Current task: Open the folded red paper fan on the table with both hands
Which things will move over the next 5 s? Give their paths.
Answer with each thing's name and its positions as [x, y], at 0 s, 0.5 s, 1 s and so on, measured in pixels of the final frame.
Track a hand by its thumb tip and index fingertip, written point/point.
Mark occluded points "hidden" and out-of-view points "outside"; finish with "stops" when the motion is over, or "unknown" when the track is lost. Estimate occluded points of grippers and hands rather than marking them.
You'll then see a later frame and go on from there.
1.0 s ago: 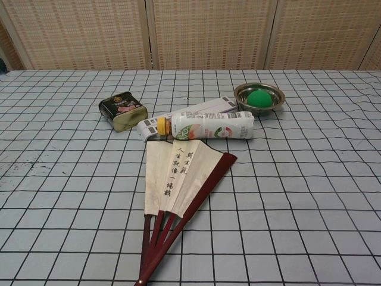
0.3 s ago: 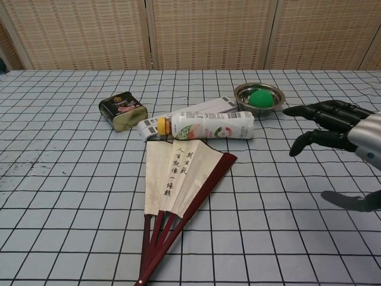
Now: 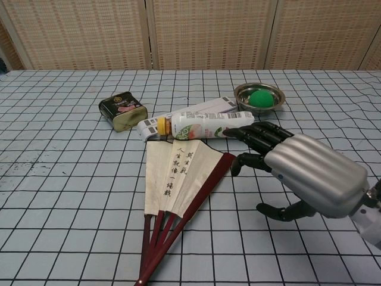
red-ribbed paper folding fan: [176, 192] [176, 192] [176, 192] [150, 172] [99, 129] [81, 110] [81, 98] [97, 90] [124, 80] [132, 71] [149, 72]
white drink bottle with yellow cap: [208, 126] [208, 126] [208, 126] [208, 131] [209, 143] stops
left robot hand: outside outside outside outside outside [77, 132]/[73, 120] [88, 118]/[70, 109] [68, 108]/[57, 99] [56, 102]/[45, 94] [43, 100]/[35, 89] [38, 107]/[25, 93]
right robot hand: [259, 207]/[235, 174] [210, 212]/[193, 188] [194, 215]/[182, 197] [175, 183]/[175, 171] [149, 127]/[152, 114] [118, 109]/[125, 97] [107, 96]/[114, 84] [119, 79]/[126, 67] [142, 61]/[150, 47] [160, 50]/[168, 36] [190, 41]/[198, 23]

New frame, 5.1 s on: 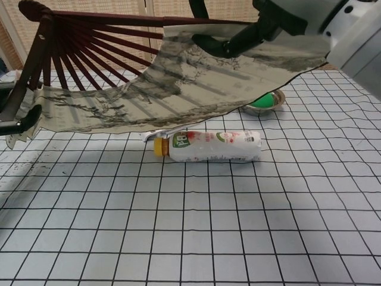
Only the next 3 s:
red-ribbed paper folding fan: [152, 73] [160, 67] [169, 67] [172, 64] [174, 52] [208, 113] [233, 151]
left robot hand: [38, 108]/[24, 94] [34, 109]/[20, 95] [30, 113]/[18, 93] [28, 121]/[15, 87] [22, 114]/[11, 77] [20, 143]/[9, 111] [11, 171]/[4, 138]
right robot hand: [195, 39]/[203, 21] [209, 6]/[218, 1] [231, 7]/[240, 0] [256, 0]/[262, 0] outside [299, 126]/[304, 112] [340, 158]/[319, 133]

